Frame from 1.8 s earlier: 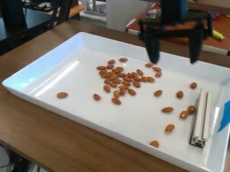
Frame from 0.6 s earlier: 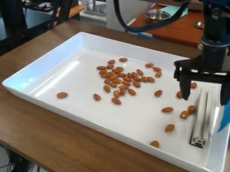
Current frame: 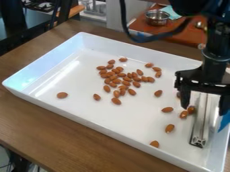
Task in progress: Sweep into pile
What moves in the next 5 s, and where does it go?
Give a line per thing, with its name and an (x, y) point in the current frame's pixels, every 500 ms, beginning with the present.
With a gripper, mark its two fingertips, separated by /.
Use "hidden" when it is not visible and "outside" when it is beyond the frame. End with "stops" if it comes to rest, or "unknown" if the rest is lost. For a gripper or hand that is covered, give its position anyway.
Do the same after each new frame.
silver metal sweeper bar: (202, 117) (202, 117) (182, 111) (155, 101) (119, 87) (94, 77) (78, 68) (134, 53) (173, 63) (193, 76) (200, 89)
brown almonds: (131, 84) (131, 84) (130, 84) (127, 83) (110, 78) (95, 74) (82, 72) stops
black robot gripper: (185, 109)/(222, 115) (192, 116)/(214, 120) (175, 111)/(193, 114) (149, 98)/(165, 102) (114, 84)/(127, 89) (90, 73)/(102, 77) (74, 63)/(86, 67) (130, 52)/(143, 54) (167, 62)/(182, 64) (186, 75)/(203, 78) (192, 88)/(209, 92)

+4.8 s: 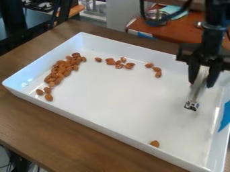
silver metal sweeper bar: (199, 85) (200, 94) (202, 95) (169, 82) (139, 75) (110, 67) (98, 55) (103, 50) (152, 80) (204, 121) (193, 127)
brown almonds: (82, 72) (83, 72) (84, 71) (83, 71) (80, 71) (75, 69) (72, 68) (70, 67) stops
black robot gripper: (192, 84)/(209, 88) (192, 94)/(209, 98) (193, 96)/(210, 99) (162, 82)/(177, 84) (133, 73)/(146, 76) (104, 65)/(117, 67) (93, 53)/(105, 54) (96, 49)/(110, 49) (145, 80)/(161, 80) (194, 119)/(215, 120) (184, 123)/(204, 126)

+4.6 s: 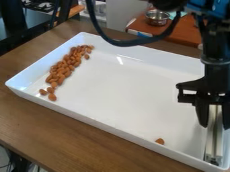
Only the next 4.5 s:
silver metal sweeper bar: (215, 131) (188, 126) (162, 120) (135, 112) (115, 105) (94, 94) (83, 82) (73, 76) (117, 69) (176, 80)
black robot gripper: (204, 127)/(226, 130) (179, 122)/(199, 125) (153, 117)/(172, 120) (128, 109)/(144, 113) (109, 102)/(124, 106) (90, 90)/(103, 96) (78, 78)/(90, 83) (68, 72)/(80, 77) (112, 66)/(125, 70) (169, 78)/(186, 82)

